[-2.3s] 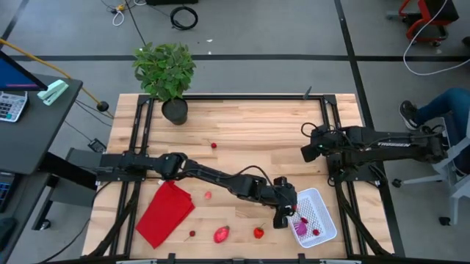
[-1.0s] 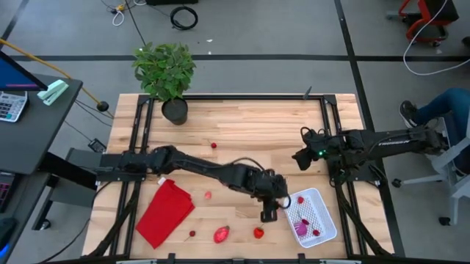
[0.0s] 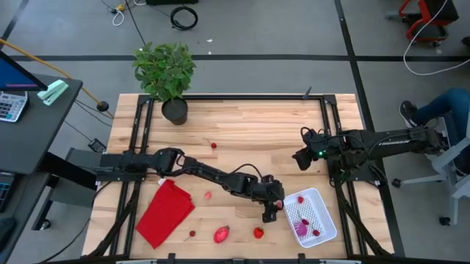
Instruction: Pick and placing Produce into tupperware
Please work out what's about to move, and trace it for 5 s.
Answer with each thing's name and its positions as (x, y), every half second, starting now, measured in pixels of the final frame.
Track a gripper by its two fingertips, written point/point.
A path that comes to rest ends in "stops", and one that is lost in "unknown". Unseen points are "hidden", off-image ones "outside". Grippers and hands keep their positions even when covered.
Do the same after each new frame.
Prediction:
pink raspberry: (278, 205) (278, 205) hidden hidden (296, 215) (295, 215) (296, 216) stops
robot's left gripper: (281, 198)/(282, 209) (280, 200)/(281, 211) (280, 204)/(280, 209) (278, 209)/(278, 212) (303, 207)/(303, 210) (296, 206)/(296, 209) (295, 201)/(296, 209) (284, 173)/(285, 181) (235, 138)/(237, 148) (216, 124)/(219, 132) (200, 99)/(203, 105)
robot's right gripper: (292, 156)/(296, 153) (293, 155)/(296, 152) (293, 155)/(297, 152) (293, 155)/(297, 152) (293, 155)/(298, 152) (293, 155)/(298, 152) (293, 155)/(297, 152) (281, 153)/(284, 150) (252, 158)/(256, 150) (215, 157)/(221, 147) (213, 150)/(218, 141)

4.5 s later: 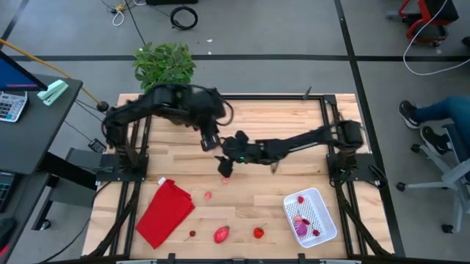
red cherry: hidden (214, 145) (214, 145) (214, 145) (214, 145) (214, 147) (224, 151) hidden hidden hidden hidden
robot's left gripper: (216, 124)/(219, 132) (200, 99)/(203, 105) (195, 87)/(198, 93) (193, 84)/(196, 90) (194, 84)/(196, 90) (194, 84)/(196, 90) (194, 84)/(196, 90) (193, 85)/(197, 89) (199, 93)/(203, 97) (214, 106)/(218, 111) (219, 114)/(222, 119)
robot's right gripper: (215, 157)/(221, 147) (213, 150)/(218, 141) (211, 148)/(217, 140) (210, 149)/(216, 141) (212, 150)/(219, 143) (216, 148)/(219, 145) (220, 150)/(221, 149) (273, 175)/(274, 174) (323, 219)/(325, 217) (319, 218)/(321, 216) (306, 217)/(311, 212)

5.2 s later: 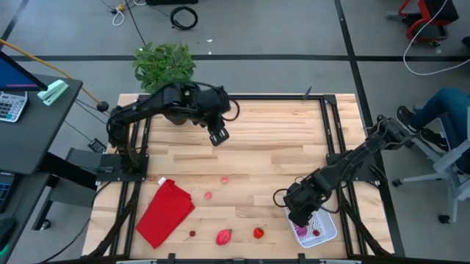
robot's left gripper: (221, 121)/(224, 127) (225, 161)/(228, 168) (227, 178)/(232, 188) (227, 178)/(230, 189) (225, 173)/(228, 185) (211, 149)/(214, 162) (218, 170)/(221, 180) (221, 175)/(224, 185) (225, 177)/(230, 185) (223, 175)/(228, 182) (229, 179)/(232, 182)
robot's right gripper: (305, 219)/(310, 212) (287, 201)/(291, 195) (284, 192)/(287, 187) (291, 204)/(294, 197) (295, 208)/(297, 201) (292, 203)/(294, 197) (288, 197)/(291, 190) (285, 192)/(288, 186) (284, 189)/(287, 183) (284, 189)/(287, 183) (282, 181)/(286, 175)

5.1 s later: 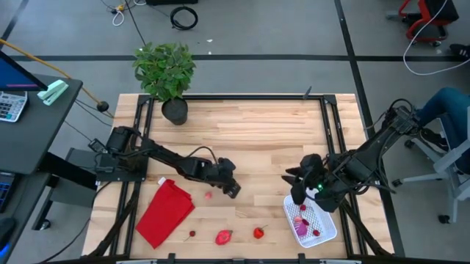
white plastic basket: (310, 217) (310, 217) (310, 217) (308, 217) (308, 216) (308, 216) (308, 216) (308, 216) (301, 218) (293, 219) (287, 221)
red raspberry: hidden (300, 199) (300, 199) (298, 199) (297, 199) (297, 199) (297, 199) (297, 199) (292, 202) (285, 205) (279, 207)
pink raspberry: (297, 219) (297, 219) (297, 219) hidden hidden (289, 213) (289, 213) (289, 213) hidden hidden hidden
red cherry: (303, 208) (303, 208) (303, 208) (304, 209) (307, 213) (308, 216) (308, 216) (308, 216) (301, 217) (293, 218) (287, 219)
pink raspberry: hidden (291, 198) (301, 209) hidden hidden (292, 199) (292, 199) (292, 199) (286, 200) (279, 202) (272, 203)
robot's left gripper: (237, 182)/(239, 184) (278, 190)/(279, 193) (304, 207)/(305, 211) (293, 205)/(295, 210) (297, 206)/(300, 215) (277, 210)/(278, 215) (258, 217)/(258, 217) (260, 218)/(260, 219) (259, 220)/(259, 221) (252, 219)/(252, 220) (257, 224)/(259, 233)
robot's right gripper: (282, 177)/(286, 171) (287, 152)/(293, 147) (297, 143)/(304, 139) (294, 142)/(301, 139) (295, 143)/(301, 139) (315, 160)/(319, 156) (343, 193)/(343, 193) (336, 211)/(337, 211) (322, 219)/(322, 219) (302, 209)/(302, 209) (299, 189)/(299, 189)

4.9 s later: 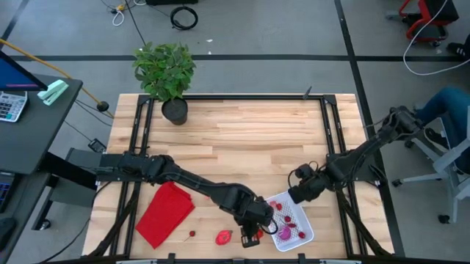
red strawberry: (258, 232) (258, 232) (258, 233) (235, 233) (236, 233) hidden hidden hidden hidden hidden hidden
robot's left gripper: (252, 225)/(253, 231) (263, 221)/(268, 231) (263, 224)/(266, 232) (261, 228)/(261, 228) (251, 226)/(252, 234) (232, 233)/(236, 242) (233, 237)/(238, 246) (233, 239)/(238, 248) (235, 238)/(240, 246) (239, 234)/(243, 243) (244, 226)/(248, 234)

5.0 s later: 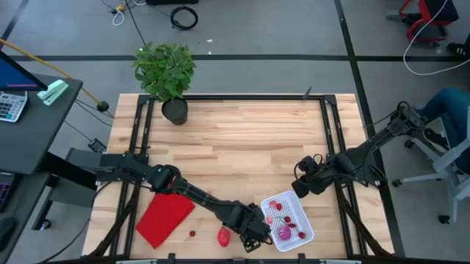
robot's left gripper: (244, 226)/(248, 234) (243, 225)/(246, 233) (240, 219)/(239, 231) (236, 218)/(235, 233) (236, 221)/(235, 236) (239, 223)/(238, 238) (237, 224)/(236, 239) (236, 223)/(236, 233) (244, 221)/(244, 231) (251, 219)/(252, 229) (282, 216)/(284, 227)
robot's right gripper: (298, 185)/(298, 185) (297, 183)/(297, 183) (297, 183)/(297, 183) (297, 183)/(297, 183) (297, 183)/(297, 182) (296, 182)/(297, 182) (296, 182)/(297, 182) (296, 182)/(297, 182) (295, 179)/(295, 179) (302, 175)/(302, 175) (302, 174)/(303, 174)

